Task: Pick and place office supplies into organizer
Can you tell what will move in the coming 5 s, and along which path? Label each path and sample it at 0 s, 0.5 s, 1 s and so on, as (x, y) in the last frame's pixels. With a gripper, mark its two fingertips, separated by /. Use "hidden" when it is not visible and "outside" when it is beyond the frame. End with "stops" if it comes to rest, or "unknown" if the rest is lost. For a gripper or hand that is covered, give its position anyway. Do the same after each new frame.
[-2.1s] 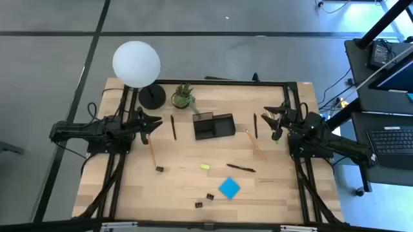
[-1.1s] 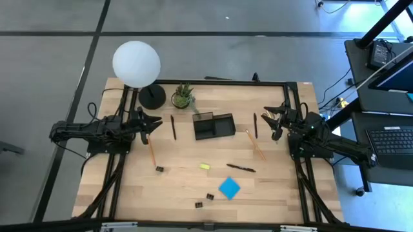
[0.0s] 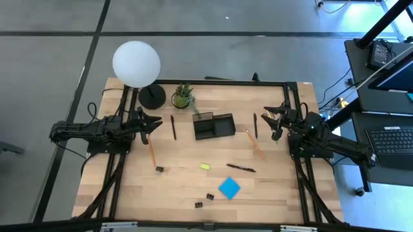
robot's left gripper: (162, 118)/(162, 122) (162, 118)/(162, 122) (162, 118)/(162, 122) (162, 118)/(162, 122) (162, 118)/(162, 122) (162, 118)/(162, 122) (162, 118)/(162, 122) (162, 119)/(163, 125) (163, 127)/(162, 135) (177, 140)/(176, 149) (175, 159)/(175, 166)

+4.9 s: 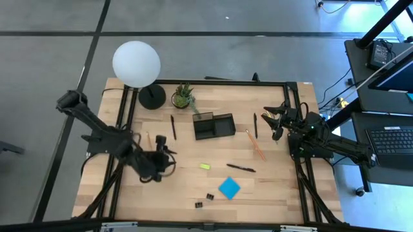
robot's left gripper: (176, 155)/(175, 163) (168, 171)/(167, 178) (160, 170)/(159, 177) (157, 167)/(156, 173) (157, 168)/(156, 172) (159, 170)/(159, 170) (180, 150)/(180, 150) (197, 133)/(197, 133) (199, 130)/(199, 130) stops

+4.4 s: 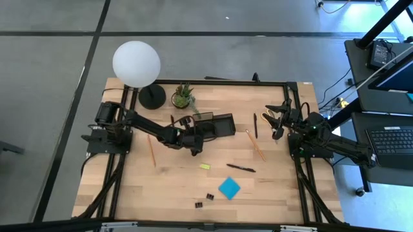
robot's left gripper: (199, 131)/(199, 131) (199, 130)/(200, 134) (205, 146)/(204, 153) (206, 160)/(204, 169) (206, 163)/(204, 171) (205, 165)/(204, 170) (205, 166)/(204, 169) (204, 149)/(204, 152) (204, 129)/(205, 132) stops

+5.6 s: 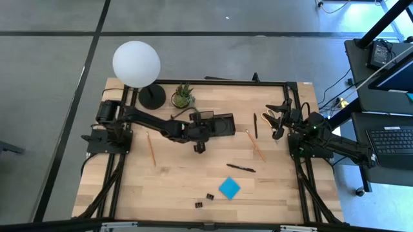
robot's left gripper: (206, 127)/(207, 132) (207, 166)/(205, 171) (211, 195)/(209, 200) (214, 201)/(211, 205) (211, 195)/(209, 199) (213, 195)/(211, 199) (213, 196)/(211, 199) (213, 196)/(213, 197) (212, 153)/(212, 153) (210, 129)/(210, 129) (208, 129)/(208, 129)

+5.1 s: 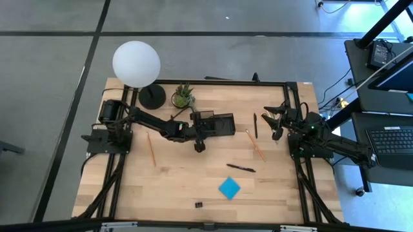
black binder clip: (199, 205) (199, 205) (199, 205) (199, 205) (199, 205) (199, 204) (199, 203) (201, 200) (205, 177) (210, 140) (206, 126)
robot's left gripper: (208, 129)/(208, 129) (208, 128)/(209, 131) (213, 136)/(213, 143) (203, 191)/(200, 197) (203, 207)/(201, 212) (201, 202)/(200, 208) (202, 203)/(201, 206) (204, 200)/(204, 200) (207, 174)/(207, 174) (214, 135)/(214, 135) (210, 127)/(210, 127)

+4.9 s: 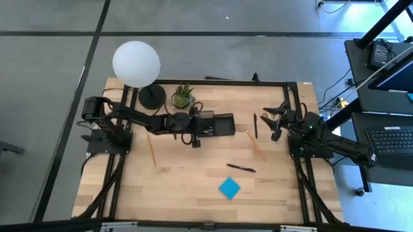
robot's left gripper: (211, 128)/(211, 128) (204, 128)/(204, 128) (203, 128)/(203, 129) (203, 130)/(203, 130) (203, 129)/(204, 131) (204, 129)/(204, 133) (192, 144)/(192, 148) (162, 160)/(165, 162) (152, 165)/(156, 166) (153, 166)/(157, 167) (150, 163)/(157, 164)

